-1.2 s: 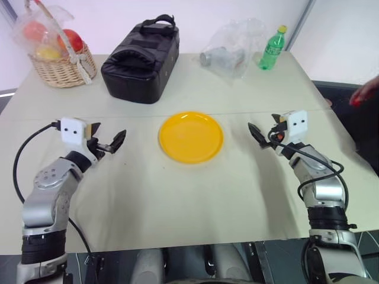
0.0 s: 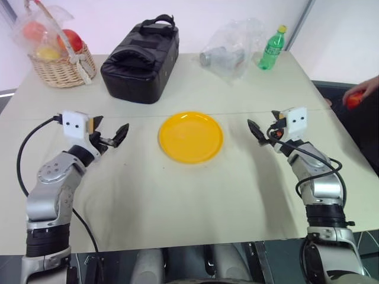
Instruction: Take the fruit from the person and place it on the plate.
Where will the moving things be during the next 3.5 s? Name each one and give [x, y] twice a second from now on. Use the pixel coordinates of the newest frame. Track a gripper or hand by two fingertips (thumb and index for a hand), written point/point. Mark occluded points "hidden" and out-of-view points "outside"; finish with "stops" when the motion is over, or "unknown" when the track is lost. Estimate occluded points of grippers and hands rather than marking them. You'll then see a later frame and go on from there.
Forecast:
red-yellow pomegranate: [355, 100] [237, 80] [152, 101] [150, 101] [147, 100] [142, 101] [162, 108] [183, 116]
left gripper: [103, 116]/[129, 123] [102, 115]/[127, 122] [101, 115]/[126, 122] [108, 109]/[132, 119] [128, 99]/[150, 111] [139, 93]/[160, 105] [160, 101]/[178, 115] [182, 108]/[196, 125]
right gripper: [248, 119]/[272, 111] [246, 120]/[270, 111] [241, 130]/[261, 118] [228, 146]/[242, 126] [216, 144]/[230, 123] [213, 143]/[229, 123] [216, 146]/[232, 127] [219, 148]/[235, 130]
person's hand: [361, 99]/[343, 103] [240, 71]/[231, 74] [147, 88]/[151, 98] [145, 87]/[150, 97] [141, 85]/[148, 96] [136, 85]/[144, 96] [238, 98]/[241, 104] [340, 111]/[338, 111]

